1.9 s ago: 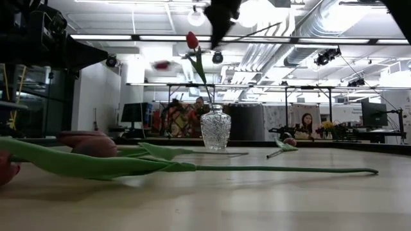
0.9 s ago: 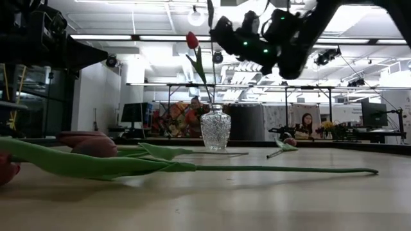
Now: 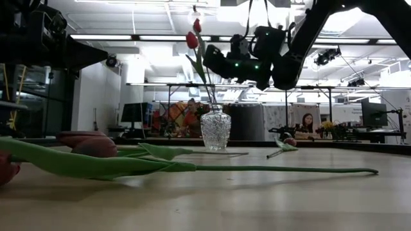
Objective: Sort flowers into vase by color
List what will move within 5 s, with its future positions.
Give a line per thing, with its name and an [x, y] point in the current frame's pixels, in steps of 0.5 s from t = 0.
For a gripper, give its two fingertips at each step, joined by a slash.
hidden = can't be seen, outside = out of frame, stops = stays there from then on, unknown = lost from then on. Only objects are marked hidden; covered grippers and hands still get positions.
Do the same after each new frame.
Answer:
red tulip: [205, 63] [207, 85] [217, 85] [213, 85] stops
robot's left gripper: [107, 55]/[107, 55] [107, 55]/[107, 55] [107, 55]/[107, 55] [107, 56]/[107, 55] [107, 55]/[107, 55] [107, 55]/[107, 55] [107, 55]/[107, 55] [107, 55]/[107, 55] [107, 55]/[107, 55] [106, 39]/[106, 39] [119, 9]/[117, 3]
robot's right gripper: [205, 63]/[205, 63] [201, 73]/[205, 74] [206, 76]/[218, 75] [216, 67]/[223, 74] [207, 74]/[204, 87] [193, 126]/[185, 129] [187, 155]/[179, 152] [179, 153]/[175, 148] [186, 122]/[179, 121] outside/[232, 13] outside

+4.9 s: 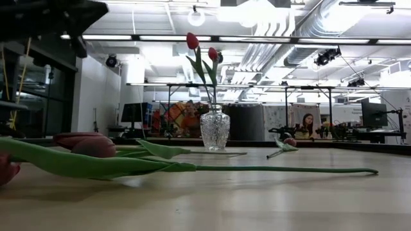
pink tulip: [145, 150] [145, 150] [145, 150] [143, 149] [151, 135] [175, 100] [199, 65] [183, 42] hidden hidden hidden
pink tulip: [148, 166] [148, 166] [148, 166] [148, 166] [150, 166] [154, 167] [159, 168] stops
robot's left gripper: [108, 9]/[107, 6] [149, 64]/[140, 56] [174, 137]/[156, 145] [199, 134]/[176, 143] [195, 150]/[173, 156] [200, 162]/[186, 165] [208, 142]/[208, 142] [185, 40]/[185, 40] outside outside outside

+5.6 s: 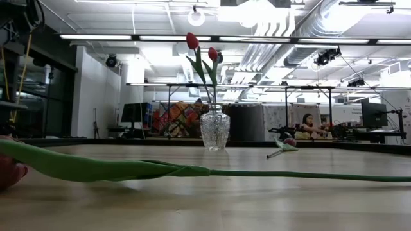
robot's left gripper: outside outside outside outside outside outside outside [230, 24]/[221, 12] [270, 52]/[249, 78] [277, 122]/[251, 144] [254, 157]/[225, 178]

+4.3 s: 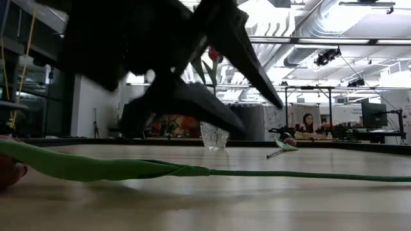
pink tulip: [162, 169] [160, 170] [153, 167] [143, 163] [134, 158] [217, 35] [198, 14] hidden hidden hidden hidden
robot's left gripper: [274, 101]/[249, 126] [269, 135]/[242, 156] [258, 161]/[230, 180] [232, 212]/[227, 214] [255, 158]/[255, 158] [239, 61]/[239, 61] outside outside outside outside outside

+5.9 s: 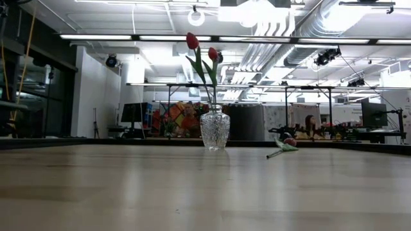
pink tulip: [284, 148] [284, 148] [284, 148] [284, 148] [284, 148] [284, 148] [284, 148] [287, 148] [290, 148] [278, 147] [243, 144]
robot's left gripper: outside outside outside outside outside [219, 29]/[224, 22] [255, 84]/[264, 82] [274, 126]/[284, 125] [271, 149]/[281, 150] [275, 154]/[275, 154] [208, 135]/[208, 135]

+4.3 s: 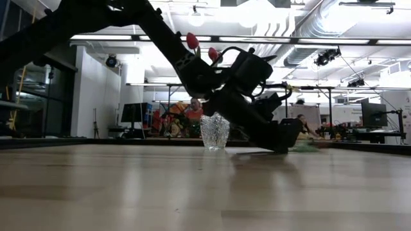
pink tulip: [292, 148] [257, 145] [217, 90] hidden hidden hidden hidden hidden hidden hidden hidden
robot's left gripper: [273, 160]/[274, 161] [251, 135]/[251, 135] [176, 49]/[176, 49] outside outside outside outside outside outside outside outside

